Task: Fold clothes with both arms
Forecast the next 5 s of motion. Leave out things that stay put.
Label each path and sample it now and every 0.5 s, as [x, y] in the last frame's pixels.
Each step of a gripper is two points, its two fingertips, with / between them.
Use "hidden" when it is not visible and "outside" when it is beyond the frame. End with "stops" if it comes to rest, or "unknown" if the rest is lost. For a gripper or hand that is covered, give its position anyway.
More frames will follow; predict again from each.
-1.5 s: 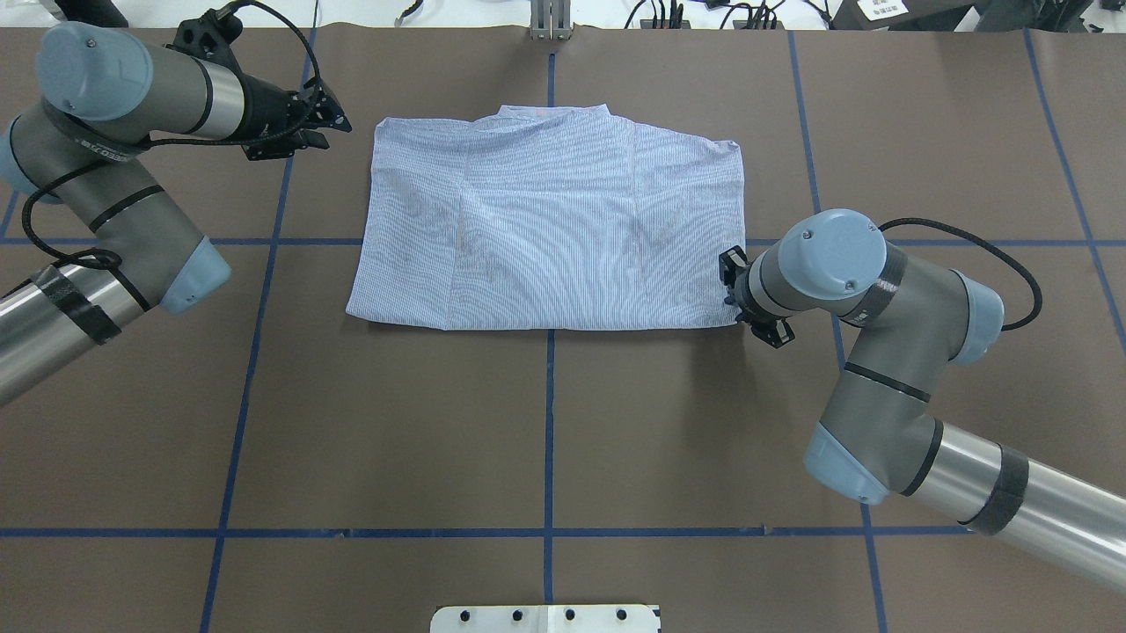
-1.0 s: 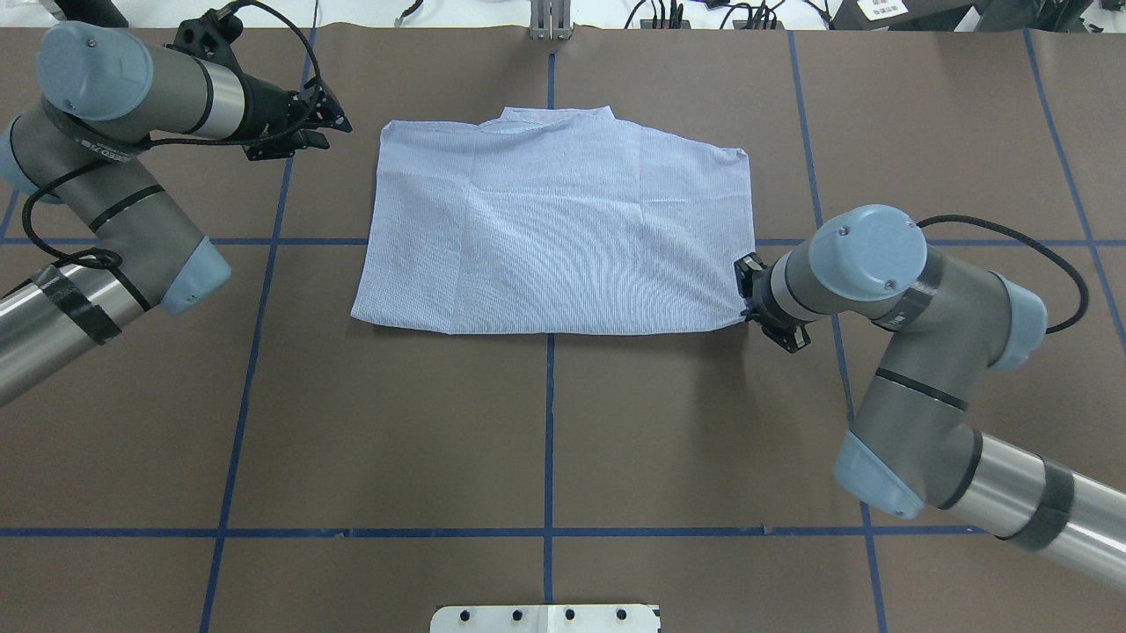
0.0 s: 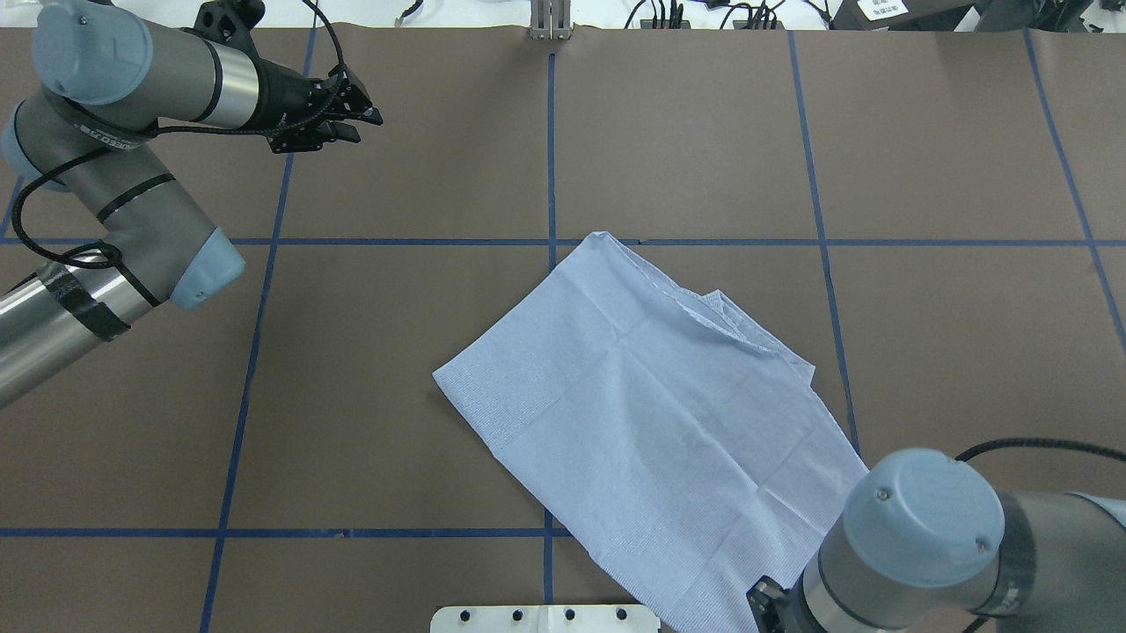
light blue striped shirt: [667, 441] [667, 441] [667, 441] [667, 441] [667, 441] [661, 437] [632, 409] [563, 328] [551, 313] stops
robot's left gripper: [362, 139]/[383, 122] [386, 243]/[413, 224] [409, 357]/[440, 338] [422, 390]/[453, 373] [431, 387]/[458, 373] [449, 376]/[455, 373] [436, 290]/[437, 289] [429, 140]/[430, 140] [405, 88]/[432, 79] [355, 95]/[394, 79] [337, 114]/[376, 97]
robot's right gripper: outside [744, 515]/[802, 579] [747, 320]/[806, 370] [765, 265]/[821, 306] [764, 251]/[818, 291] [769, 252]/[823, 292] [776, 254]/[829, 294] [778, 255]/[830, 296] [729, 279]/[780, 324] [646, 384]/[691, 437] [633, 435]/[674, 491]

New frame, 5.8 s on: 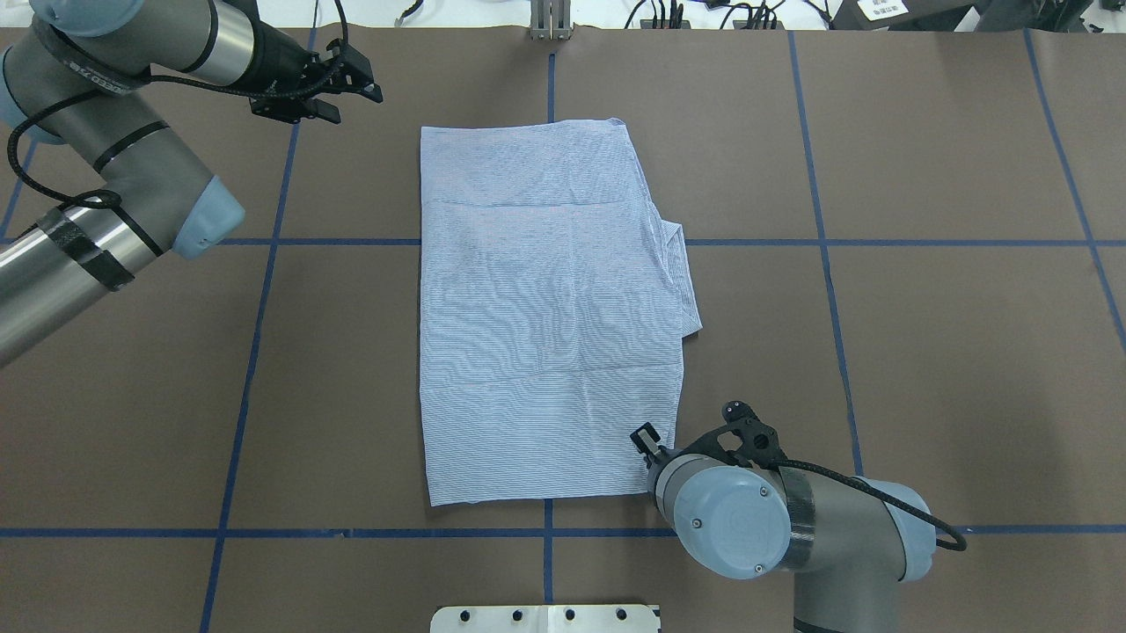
light blue striped shirt: [551, 313] [551, 314] [554, 319] [555, 325] [556, 329] [556, 329] [556, 333] [556, 339] [558, 315] [552, 285] [549, 266]
robot's left gripper: [340, 116]/[379, 97] [348, 117]/[386, 96] [395, 250]/[432, 225] [423, 418]/[459, 394] [420, 502]/[454, 480] [425, 524]/[452, 506] [440, 515]/[440, 515] [425, 517]/[425, 516] [429, 412]/[430, 411] [429, 266]/[430, 265] [435, 205]/[436, 204]
robot's right gripper: [648, 452]/[673, 486] [659, 466]/[660, 467] [665, 473]/[666, 474] [663, 488]/[664, 489] [663, 489]/[664, 490] [662, 488]/[663, 489] [662, 488]/[663, 489] [668, 498]/[669, 499] [680, 429]/[681, 430] [667, 305]/[668, 306] [649, 227]/[649, 228]

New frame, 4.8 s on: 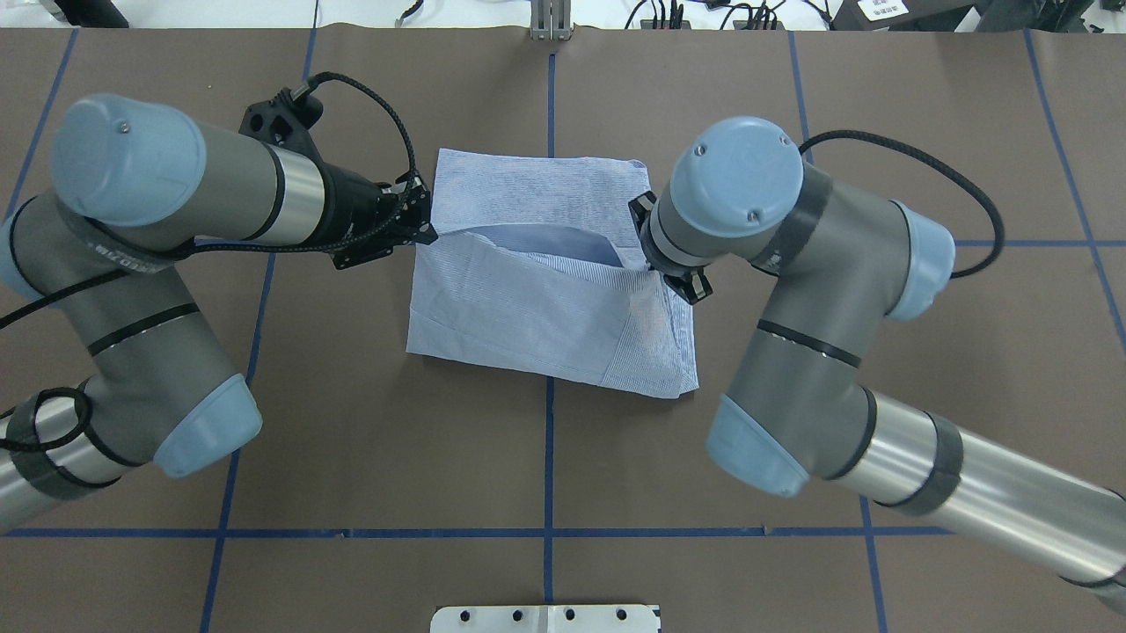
light blue striped shirt: [549, 273] [549, 256] [551, 242] [556, 227] stops
robot's left gripper: [432, 222]/[433, 221] [442, 174]/[443, 174] [448, 155]/[448, 155] [457, 145]/[458, 144] [437, 138]/[462, 119] [408, 135]/[438, 114] [359, 152]/[392, 135] [207, 142]/[261, 139] [9, 134]/[66, 159] outside outside
robot's right gripper: [652, 248]/[652, 249] [643, 195]/[644, 196] [638, 176]/[639, 177] [648, 171]/[649, 172] [632, 123]/[657, 150] [633, 127]/[677, 172] [671, 169]/[717, 213] [817, 161]/[873, 199] [1026, 199]/[1097, 218] outside outside

